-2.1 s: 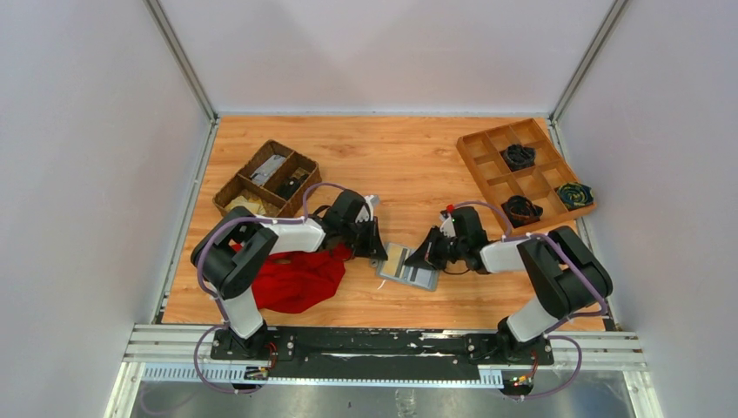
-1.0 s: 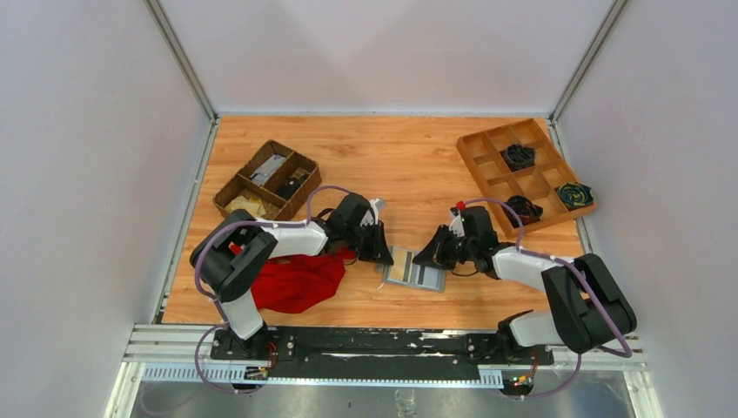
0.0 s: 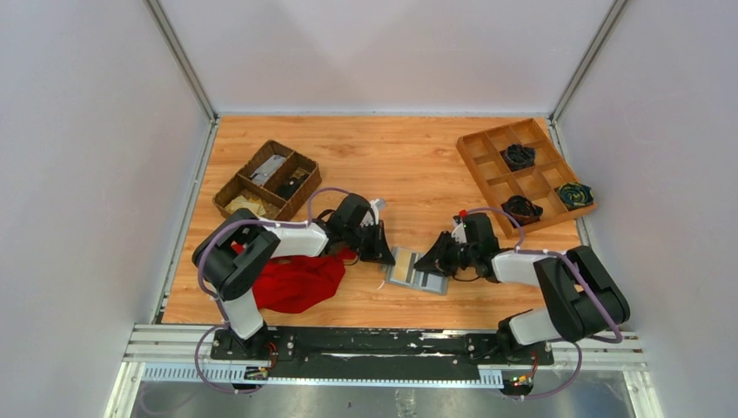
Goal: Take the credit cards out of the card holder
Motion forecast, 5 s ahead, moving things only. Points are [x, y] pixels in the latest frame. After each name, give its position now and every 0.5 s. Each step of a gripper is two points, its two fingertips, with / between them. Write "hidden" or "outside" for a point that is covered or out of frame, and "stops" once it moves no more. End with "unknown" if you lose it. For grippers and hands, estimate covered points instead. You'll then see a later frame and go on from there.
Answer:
gold card with black stripe: [404, 266] [404, 266] [409, 268] [421, 268] [425, 270] [426, 261] [421, 248] [414, 238] [409, 235] [380, 210] [346, 181]
robot's left gripper: [396, 263]/[396, 263] [395, 264]/[395, 264] [395, 264]/[395, 264] [394, 264]/[394, 264] [394, 258]/[398, 257] [396, 250]/[401, 250] [397, 246]/[405, 245] [403, 241]/[412, 240] [411, 236]/[411, 236] [387, 215]/[387, 215] [334, 181]/[334, 181]
robot's right gripper: [414, 266]/[417, 268] [413, 266]/[413, 266] [419, 267]/[419, 267] [431, 265]/[431, 265] [434, 267]/[434, 267] [434, 259]/[434, 259] [431, 248]/[431, 248] [423, 235]/[423, 235] [418, 234]/[418, 234] [420, 231]/[429, 238] [425, 229]/[437, 236]

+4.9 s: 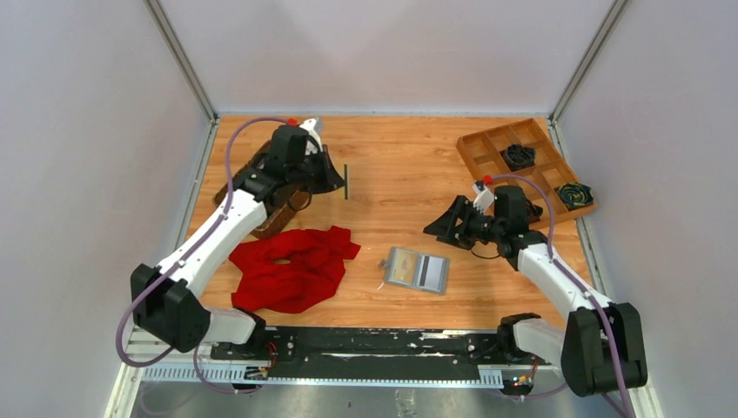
gold card with black stripe: [346, 181] hidden hidden hidden [256, 214] hidden [246, 209] stops
robot's left gripper: [344, 182]/[344, 182] [275, 187]/[275, 187] [256, 192]/[256, 192] [254, 213]/[256, 212] [247, 212]/[264, 205] [314, 211]/[335, 212] [386, 253]/[403, 254] [414, 263]/[427, 262] [413, 265]/[428, 264] [410, 269]/[420, 268] [409, 269]/[416, 268]
robot's right gripper: [424, 230]/[436, 237] [435, 218]/[449, 226] [435, 209]/[449, 218] [434, 210]/[446, 218] [435, 207]/[447, 215] [420, 246]/[430, 252] [425, 256]/[433, 260] [431, 265]/[439, 269] [431, 268]/[440, 273] [429, 268]/[436, 272] [428, 270]/[430, 271]

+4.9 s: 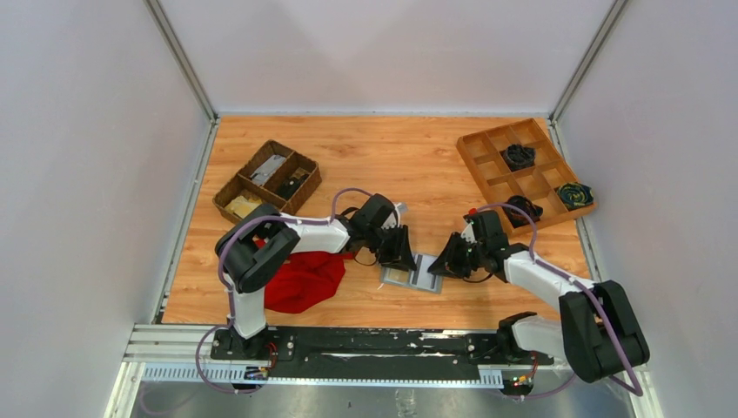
grey card holder: [412, 271] [412, 271] [412, 271] [410, 271] [408, 270] [405, 269] [402, 269] [399, 269] [396, 268] stops
silver card with black stripe: [424, 272] [424, 272] [424, 272] [423, 272] [420, 271] [416, 270] [413, 270] [410, 270] [407, 269] [405, 269] [401, 269]
robot's left gripper: [409, 269]/[416, 268] [409, 268]/[415, 267] [408, 268]/[414, 267] [408, 268]/[414, 267] [408, 268]/[413, 267] [407, 267]/[410, 267] [405, 267]/[405, 267] [397, 266]/[397, 266] [395, 266]/[395, 266] stops
robot's right gripper: [428, 270]/[431, 271] [426, 270]/[427, 271] [432, 268]/[434, 269] [431, 268]/[433, 270] [427, 267]/[429, 268] [424, 266]/[425, 267] [423, 266]/[424, 267] [422, 268]/[423, 268] [421, 264]/[428, 270] [425, 264]/[428, 267] [413, 266]/[417, 268]

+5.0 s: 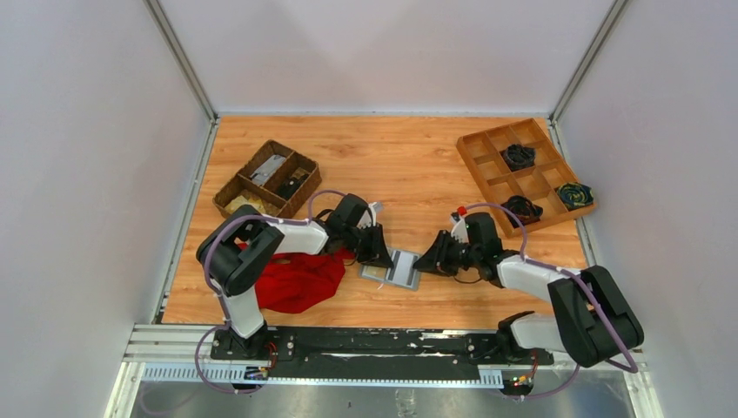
silver card with black stripe: [401, 269] [400, 269] [398, 268] [397, 268] [395, 268] [392, 267] [390, 265] [384, 262] [373, 257] [352, 236] [323, 201]
robot's left gripper: [391, 266]/[393, 265] [388, 263]/[392, 263] [386, 261]/[390, 260] [385, 263]/[389, 263] [386, 264]/[389, 264] [385, 264]/[388, 263] [384, 261]/[384, 261] [377, 259]/[377, 259] [366, 253]/[366, 253] [350, 236]/[350, 236] [323, 199]/[323, 199]
robot's right gripper: [413, 266]/[417, 268] [408, 266]/[411, 267] [406, 267]/[409, 269] [405, 264]/[408, 266] [403, 266]/[406, 267] [399, 264]/[402, 266] [397, 263]/[399, 264] [396, 263]/[399, 265] [397, 263]/[399, 265] [398, 255]/[404, 258] [405, 246]/[412, 248]

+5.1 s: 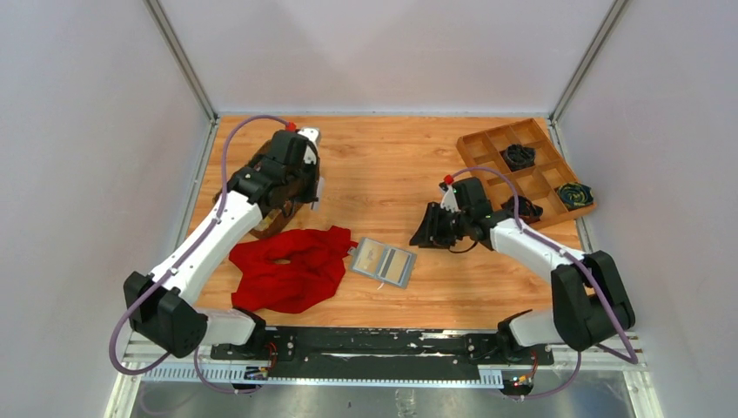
silver card with black stripe: [317, 193] hidden hidden hidden hidden hidden hidden [268, 169] stops
robot's left gripper: [315, 192]/[315, 192] [286, 159]/[286, 159] [279, 151]/[279, 151] [272, 152]/[272, 152] [265, 159]/[270, 162] [267, 158]/[274, 162] [329, 194]/[337, 196] [371, 247]/[377, 247] [370, 252]/[377, 252] [359, 249]/[366, 249] [367, 254]/[374, 254]
robot's right gripper: [410, 242]/[418, 244] [433, 219]/[442, 222] [434, 212]/[442, 216] [437, 212]/[444, 216] [436, 212]/[444, 215] [437, 207]/[445, 210] [427, 243]/[435, 248] [406, 254]/[414, 258] [398, 262]/[405, 266] stops

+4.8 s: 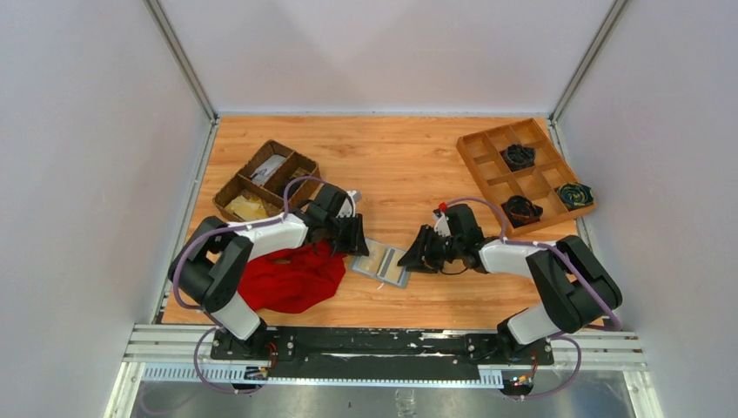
grey card holder: [381, 263] [393, 267] stops
robot's left gripper: [362, 253]/[369, 253] [375, 259]/[381, 259] [371, 245]/[377, 245] [353, 238]/[360, 238] [379, 252]/[385, 252] [375, 262]/[381, 262] stops
robot's right gripper: [397, 264]/[404, 268] [397, 263]/[404, 268] [390, 254]/[397, 258] [383, 254]/[390, 257] [395, 264]/[401, 268] [392, 261]/[399, 265] [390, 258]/[396, 262] [392, 260]/[393, 262] [393, 262]/[394, 262] [400, 265]/[400, 265] [403, 266]/[404, 267]

